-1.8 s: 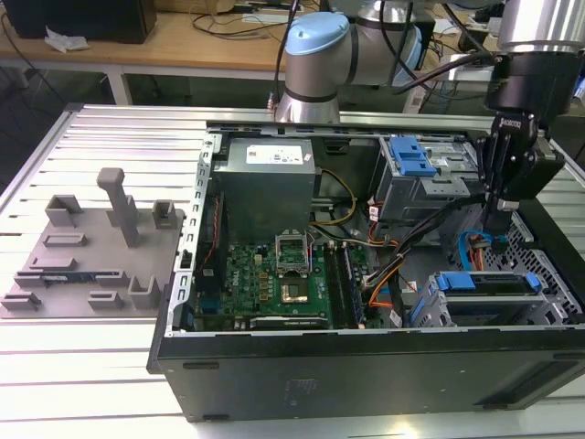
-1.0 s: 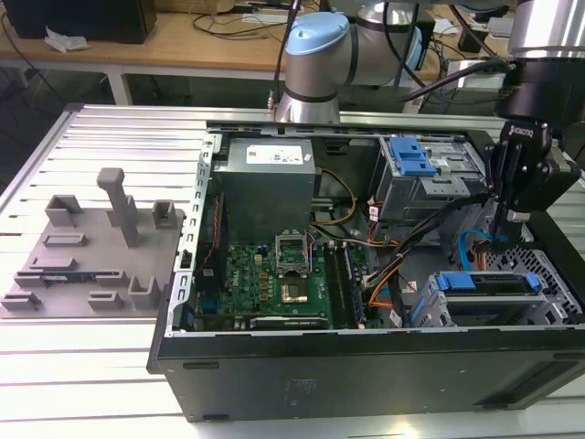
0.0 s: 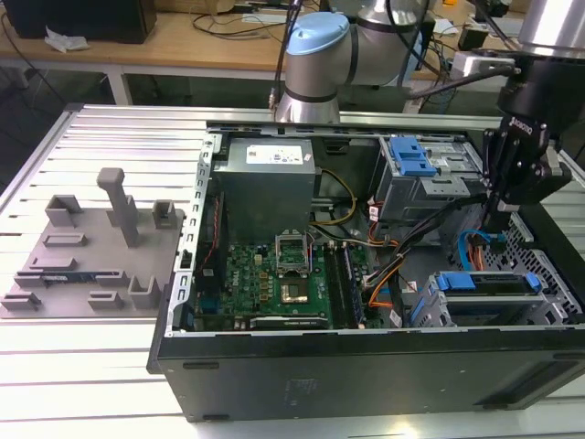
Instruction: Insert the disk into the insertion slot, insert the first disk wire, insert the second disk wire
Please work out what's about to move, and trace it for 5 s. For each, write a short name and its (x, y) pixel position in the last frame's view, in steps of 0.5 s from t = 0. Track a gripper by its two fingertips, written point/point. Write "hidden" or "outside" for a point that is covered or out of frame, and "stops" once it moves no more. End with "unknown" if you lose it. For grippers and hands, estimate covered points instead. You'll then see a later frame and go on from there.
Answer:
multicolored disk power cable: (476, 249) (477, 249) (479, 250) (482, 252) (484, 253) (484, 254) (487, 255) stops
gripper: (496, 222)/(498, 224) (497, 224)/(500, 227) (501, 232)/(504, 235) (506, 240)/(509, 244) (510, 246)/(512, 250) (511, 248)/(514, 252) (513, 250)/(516, 254) (518, 254)/(521, 258) (515, 251)/(518, 255) (518, 255)/(521, 259) (518, 255)/(521, 259)

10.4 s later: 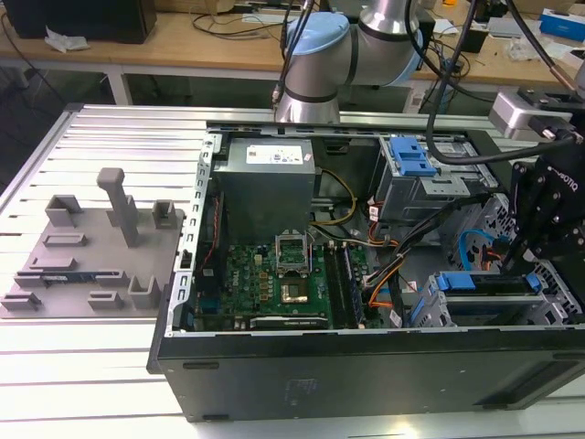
gripper: (518, 262)/(520, 267) (517, 263)/(519, 268) (516, 264)/(519, 269) (515, 265)/(518, 270) (514, 266)/(517, 271) (514, 268)/(516, 273) (513, 269)/(516, 274) (521, 250)/(527, 260) (524, 244)/(531, 254) stops

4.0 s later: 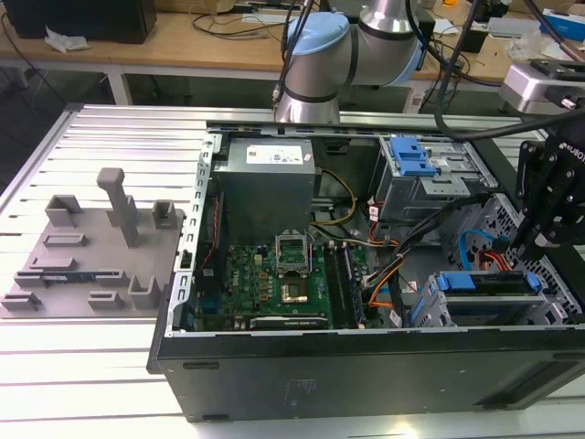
gripper: (524, 244)/(531, 254) (524, 244)/(531, 254) (524, 244)/(531, 254) (523, 241)/(530, 251) (523, 232)/(530, 240) (516, 232)/(524, 239) (509, 232)/(517, 240) (508, 232)/(515, 240) (507, 234)/(514, 242) (506, 236)/(513, 244) (505, 238)/(512, 246)

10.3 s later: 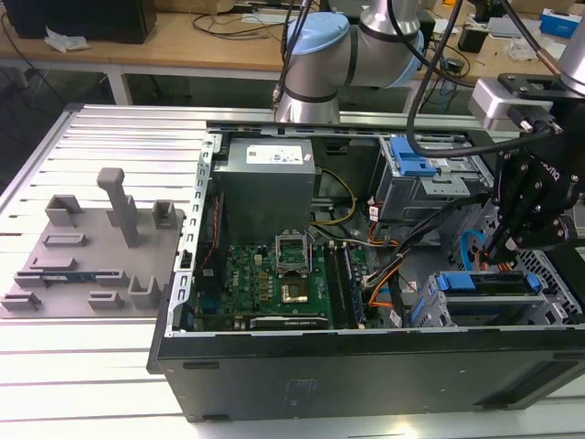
gripper: (501, 251)/(503, 255) (501, 251)/(503, 255) (501, 252)/(504, 256) (503, 255)/(505, 259) (503, 256)/(505, 261) (504, 257)/(506, 262) (504, 258)/(506, 263) (504, 259)/(506, 264) stops

